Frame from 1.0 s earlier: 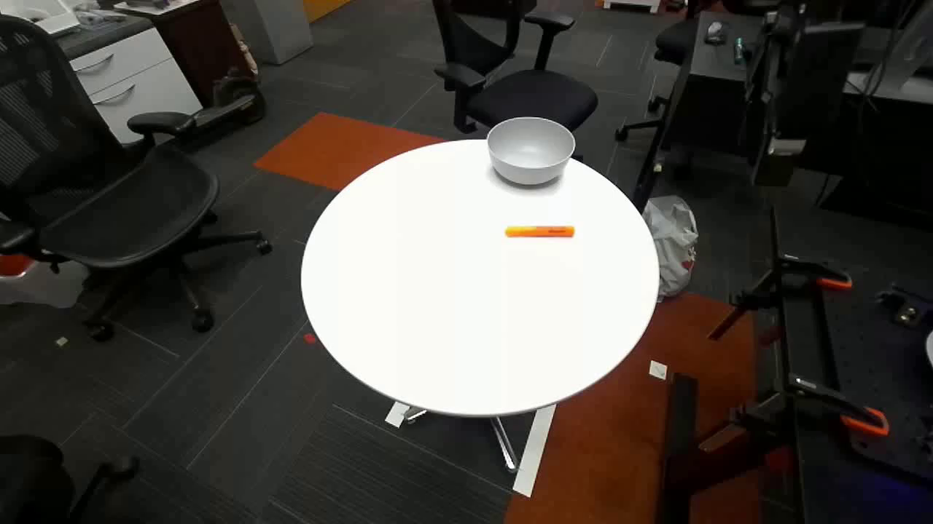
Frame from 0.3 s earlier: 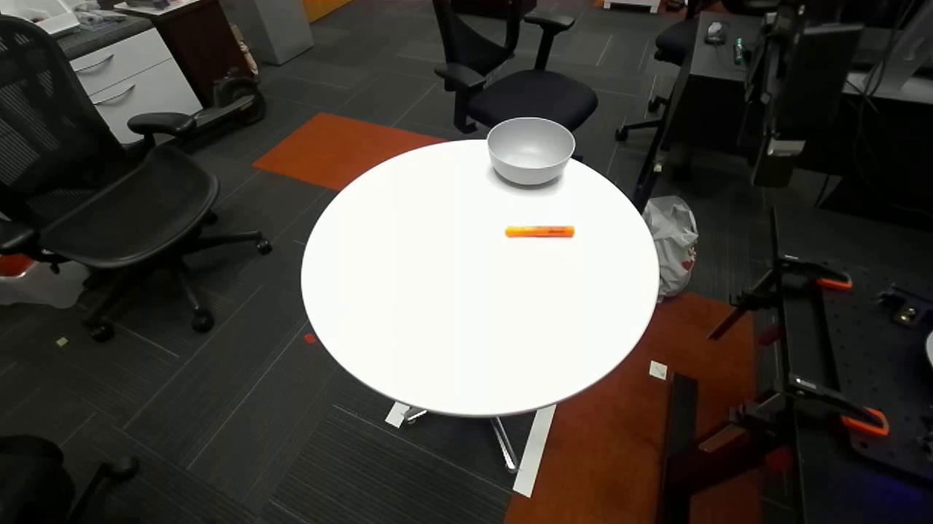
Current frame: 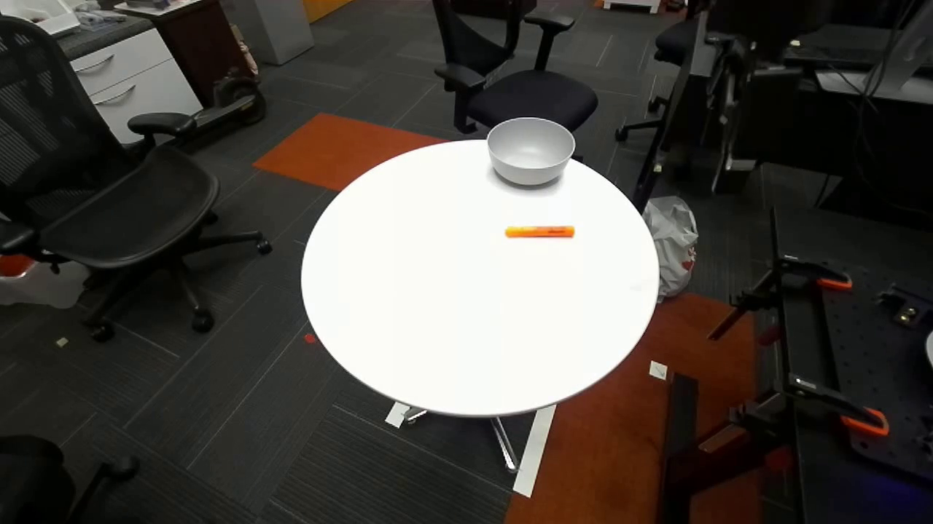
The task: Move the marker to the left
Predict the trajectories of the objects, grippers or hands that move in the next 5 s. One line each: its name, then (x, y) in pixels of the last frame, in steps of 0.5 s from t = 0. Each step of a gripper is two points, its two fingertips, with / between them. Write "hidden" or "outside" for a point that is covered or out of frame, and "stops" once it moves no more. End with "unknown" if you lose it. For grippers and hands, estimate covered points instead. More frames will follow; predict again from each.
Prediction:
orange marker: (539, 231) (539, 231) (539, 231) (539, 231) (539, 231) (539, 231) (539, 230) (534, 231) (508, 250) (481, 269) (459, 285)
gripper: (714, 146)/(728, 187) (636, 164)/(655, 208) (571, 166)/(586, 206) (539, 175)/(547, 214) (538, 188)/(543, 224) (533, 202)/(536, 238) (533, 220)/(534, 246) (528, 225)/(528, 232) (496, 219)/(494, 226) (454, 234)/(447, 240) (451, 278)/(440, 281)

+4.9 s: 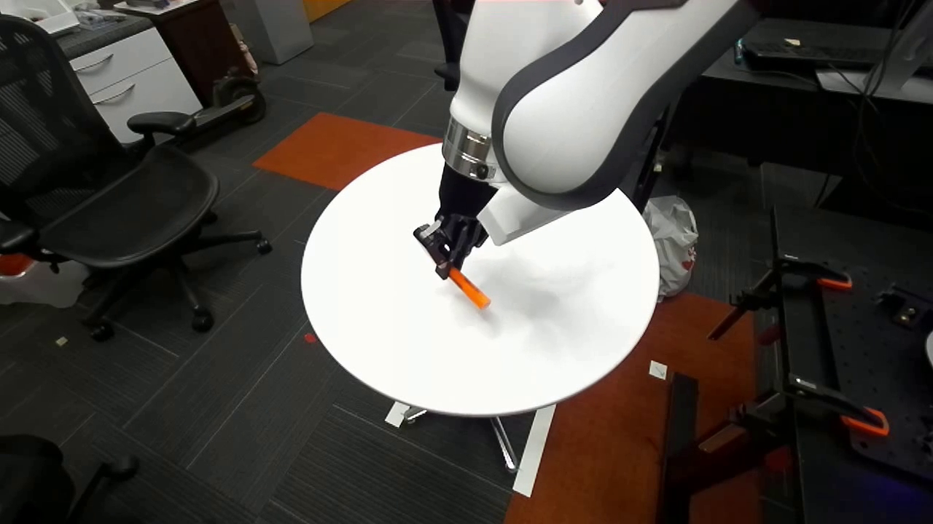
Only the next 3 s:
orange marker: (462, 282) (450, 291) (448, 295) (447, 303) (452, 310) stops
gripper: (453, 266)/(443, 271) (440, 287)/(428, 289) (453, 280)/(441, 281) (461, 287)/(435, 288) (465, 277)/(407, 279) (475, 262)/(410, 267) (493, 229)/(427, 236)

